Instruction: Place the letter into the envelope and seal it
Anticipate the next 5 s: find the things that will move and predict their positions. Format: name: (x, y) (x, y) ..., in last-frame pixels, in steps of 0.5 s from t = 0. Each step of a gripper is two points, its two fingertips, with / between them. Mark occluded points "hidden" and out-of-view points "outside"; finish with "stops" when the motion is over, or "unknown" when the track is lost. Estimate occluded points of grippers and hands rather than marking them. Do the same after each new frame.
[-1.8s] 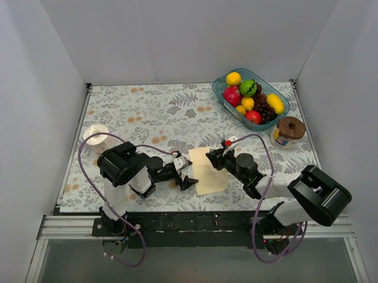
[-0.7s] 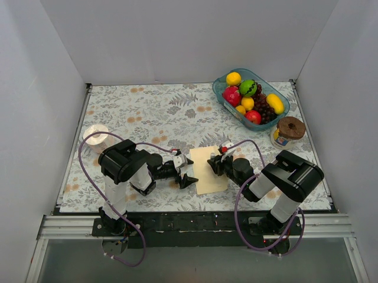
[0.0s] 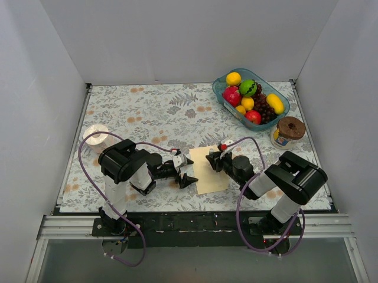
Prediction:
robot's right gripper: (207, 154)/(209, 153) (204, 153)/(206, 152) (205, 156)/(207, 154) (205, 157)/(208, 156) (205, 157)/(208, 156) (205, 157)/(208, 156) (206, 157)/(208, 156) (206, 158)/(209, 156) (207, 160)/(210, 158) (206, 162)/(209, 160) (206, 165)/(209, 164)

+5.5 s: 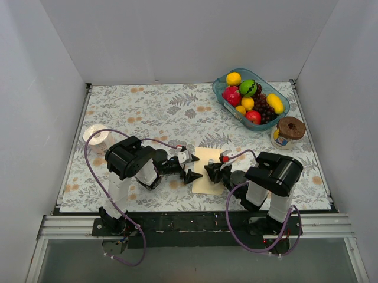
robot's right gripper: (206, 166)/(209, 165) (207, 164)/(210, 163) (208, 162)/(210, 161) (208, 166)/(210, 164) (206, 168)/(209, 167) (208, 168)/(211, 166) (208, 164)/(211, 163) (207, 164)/(210, 163) (206, 167)/(209, 165) (204, 170)/(207, 168) (214, 167)/(217, 165)

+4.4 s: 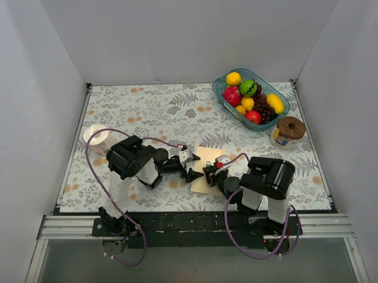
cream envelope: (209, 171) (210, 169) (211, 168) (211, 166) (209, 165) (209, 165) (209, 164) (208, 164) (205, 164) stops
small glue stick: (209, 166) hidden hidden hidden hidden hidden hidden (227, 162) (221, 163) (217, 164) hidden
robot's left gripper: (199, 159)/(203, 174) (200, 159)/(204, 173) (200, 156)/(205, 170) (198, 156)/(205, 168) (195, 156)/(203, 167) stops
robot's right gripper: (205, 169)/(207, 167) (211, 170)/(214, 169) (218, 138)/(222, 137) (233, 142)/(236, 142) (241, 167)/(244, 168) (237, 168)/(240, 168) (232, 165)/(235, 165) (225, 161)/(228, 161) (216, 161)/(219, 161) (212, 163)/(215, 163) (211, 162)/(214, 162)

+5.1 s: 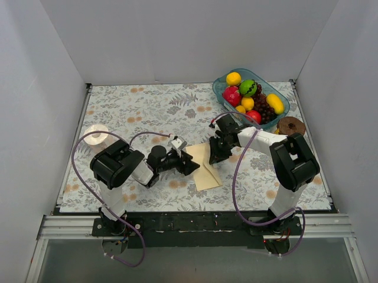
robot's left gripper: (192, 158)/(199, 165) (198, 162)/(199, 163) (209, 159)/(209, 159) (209, 161)/(209, 162) (207, 165)/(207, 165) (203, 164)/(204, 164) (205, 162)/(206, 163) stops
robot's right gripper: (211, 162)/(214, 162) (211, 163)/(213, 163) (211, 163)/(213, 163) (211, 163)/(213, 163) (211, 162)/(214, 162) (211, 154)/(214, 153) (211, 169)/(214, 168) (211, 173)/(214, 173) (213, 175)/(216, 175) (214, 179)/(217, 178) (213, 179)/(216, 178)

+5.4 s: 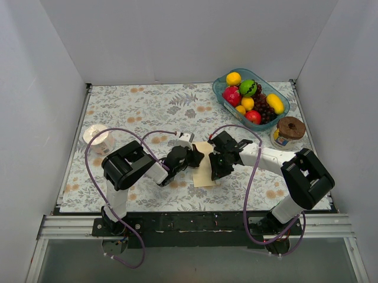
small glue stick: (217, 179) (216, 178) (216, 178) (216, 178) (216, 178) (216, 178) (214, 174) (210, 166) (207, 158) stops
robot's left gripper: (202, 154)/(203, 154) (188, 149)/(189, 149) (197, 151)/(198, 152) (205, 162)/(206, 162) (205, 161)/(206, 161) (202, 151)/(203, 152) (201, 139)/(202, 139) (194, 130)/(198, 131) (197, 127)/(203, 136) (202, 151)/(202, 159) (204, 149)/(203, 156)
robot's right gripper: (213, 179)/(216, 178) (212, 178)/(215, 178) (212, 178)/(215, 178) (212, 178)/(215, 178) (212, 178)/(215, 178) (212, 178)/(215, 178) (212, 178)/(215, 177) (204, 157)/(206, 156) (202, 161)/(203, 159) (199, 159)/(200, 156) (198, 161)/(198, 158)

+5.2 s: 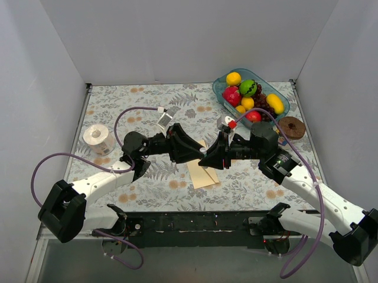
small glue stick: (204, 158) (204, 160) (203, 161) (203, 162) (203, 162) (205, 150) hidden hidden hidden hidden hidden
robot's left gripper: (205, 149)/(204, 154) (206, 149)/(205, 154) (207, 150)/(205, 155) (208, 150)/(207, 154) (208, 151)/(207, 154) (211, 135)/(213, 137) (194, 123)/(214, 128) (194, 120)/(205, 132) (209, 138)/(211, 147) (211, 142)/(212, 146) (191, 112)/(211, 114)
robot's right gripper: (198, 162)/(198, 159) (198, 163)/(198, 159) (197, 163)/(198, 160) (197, 164)/(198, 161) (198, 164)/(198, 161) (199, 148)/(201, 146) (202, 142)/(204, 140) (197, 155)/(198, 151) (199, 158)/(199, 155) (199, 157)/(199, 153) (195, 134)/(198, 132)

